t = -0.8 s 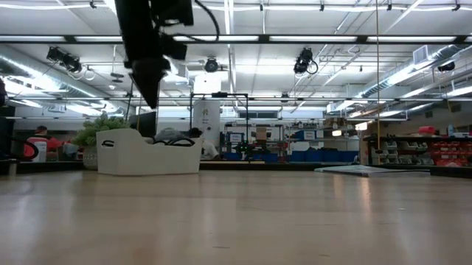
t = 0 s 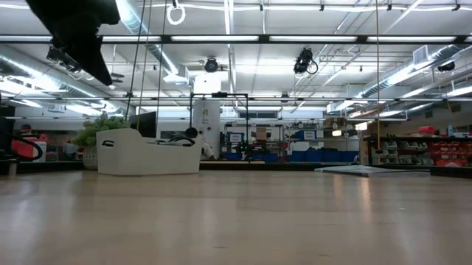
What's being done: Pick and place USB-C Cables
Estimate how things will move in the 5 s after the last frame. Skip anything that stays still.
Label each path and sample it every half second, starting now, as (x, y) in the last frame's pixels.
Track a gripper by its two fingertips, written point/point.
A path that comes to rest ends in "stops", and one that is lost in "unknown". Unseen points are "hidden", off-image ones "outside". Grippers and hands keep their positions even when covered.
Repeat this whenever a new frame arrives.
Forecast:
robot's left gripper: (111, 81)/(112, 81) (120, 96)/(120, 96) (118, 121)/(118, 121) (124, 80)/(124, 80) (116, 64)/(116, 64) (114, 70)/(114, 70) (107, 57)/(107, 57) (112, 67)/(112, 67) (115, 65)/(114, 64) stops
robot's right gripper: outside outside outside outside outside outside outside outside outside (371, 16)/(355, 29) (370, 45)/(357, 60)

